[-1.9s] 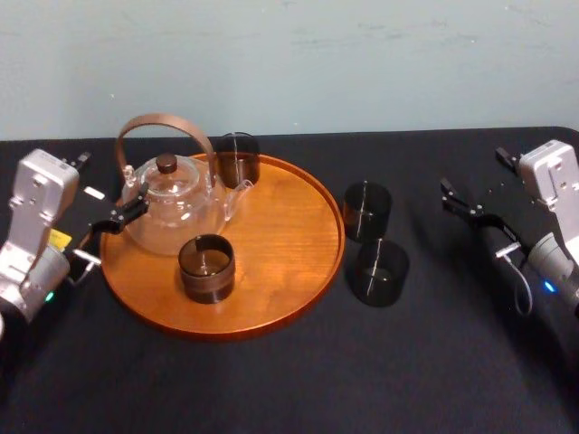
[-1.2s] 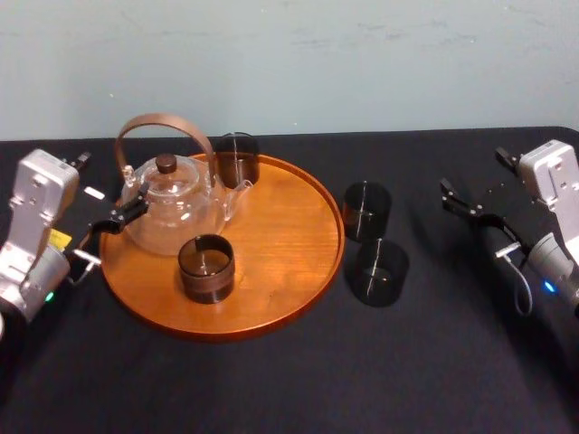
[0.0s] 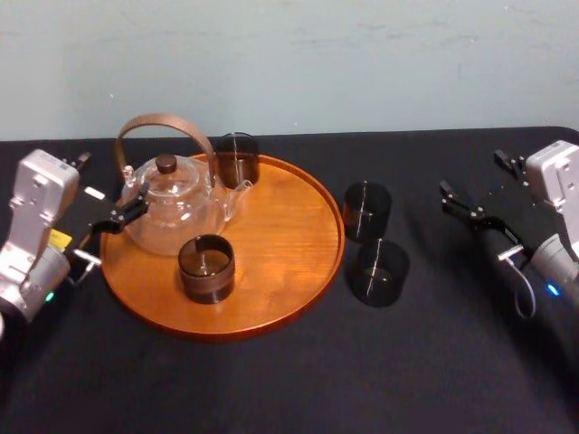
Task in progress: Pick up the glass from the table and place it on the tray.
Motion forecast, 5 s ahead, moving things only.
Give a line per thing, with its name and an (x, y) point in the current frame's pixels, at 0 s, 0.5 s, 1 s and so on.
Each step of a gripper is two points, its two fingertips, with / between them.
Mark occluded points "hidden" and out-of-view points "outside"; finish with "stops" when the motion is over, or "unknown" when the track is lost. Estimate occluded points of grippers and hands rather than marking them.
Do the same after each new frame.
robot's right gripper: (444, 178)/(496, 152) (429, 213)/(479, 183) (399, 254)/(445, 219) (381, 274)/(425, 239) (378, 280)/(420, 246) (368, 278)/(409, 246) (357, 278)/(396, 246) (351, 278)/(390, 246) stops

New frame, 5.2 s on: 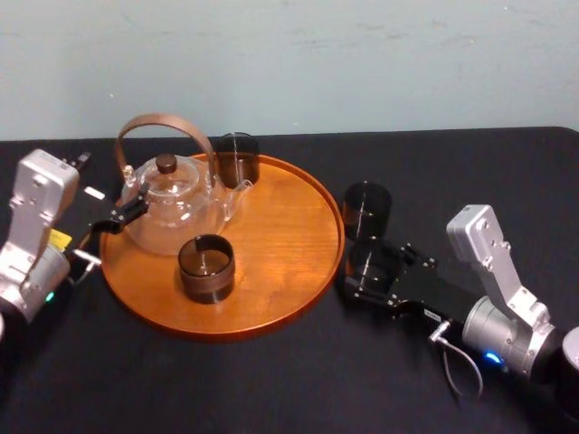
smoky glass cup: (374, 269) (349, 261) (315, 253) (293, 243) (280, 246) (276, 252) (274, 257) (273, 262) stops
robot's right gripper: (348, 274)/(382, 243) (320, 267)/(354, 233) (286, 261)/(320, 226) (266, 248)/(300, 213) (254, 253)/(287, 219) (250, 260)/(282, 226) (247, 267)/(279, 234) (248, 270)/(280, 237) (248, 270)/(281, 236) (247, 270)/(282, 234) (254, 261)/(290, 222)

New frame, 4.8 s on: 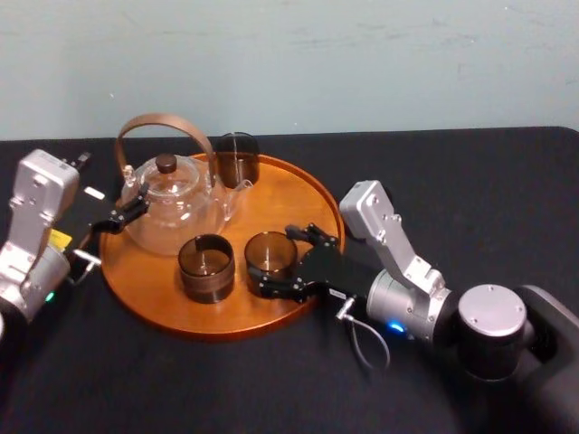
robot's right gripper: (250, 264)/(285, 227) (265, 262)/(302, 221) (315, 267)/(354, 227) (370, 245)/(412, 213) (385, 225)/(427, 200) (382, 214)/(424, 191) (374, 213)/(414, 188) (366, 209)/(405, 185) (363, 210)/(402, 185) (361, 210)/(400, 185) (355, 208)/(394, 183)

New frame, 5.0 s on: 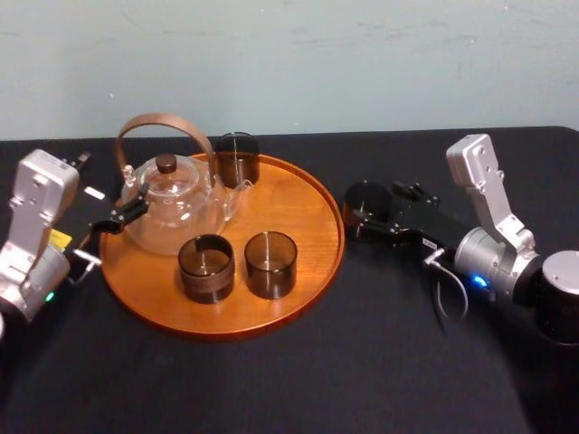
smoky glass cup: (366, 212) (366, 212) (366, 211) (365, 211) (362, 208) (353, 202) (339, 197) (323, 193) (308, 190) (296, 191) (291, 200)
robot's right gripper: (355, 208)/(394, 183) (352, 210)/(390, 186) (354, 208)/(387, 187) (354, 208)/(387, 187) (353, 203)/(386, 181) (336, 197)/(369, 171) (328, 190)/(360, 164) (312, 176)/(344, 151) (292, 181)/(323, 155) (283, 188)/(313, 161) (279, 197)/(308, 169)

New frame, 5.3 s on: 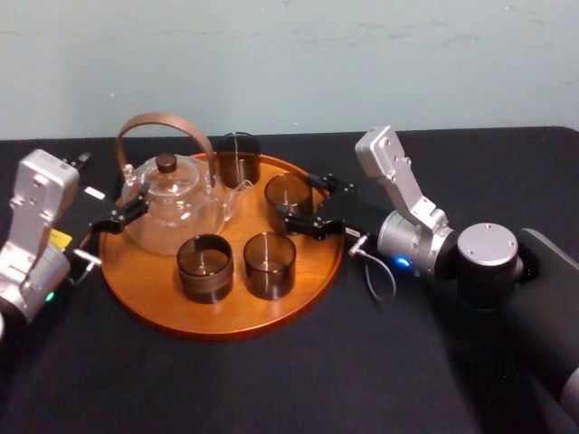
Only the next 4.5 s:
robot's right gripper: (277, 203)/(306, 176) (278, 208)/(306, 182) (279, 208)/(313, 176) (291, 196)/(327, 163) (320, 197)/(358, 162) (366, 196)/(408, 165) (394, 194)/(437, 168) stops

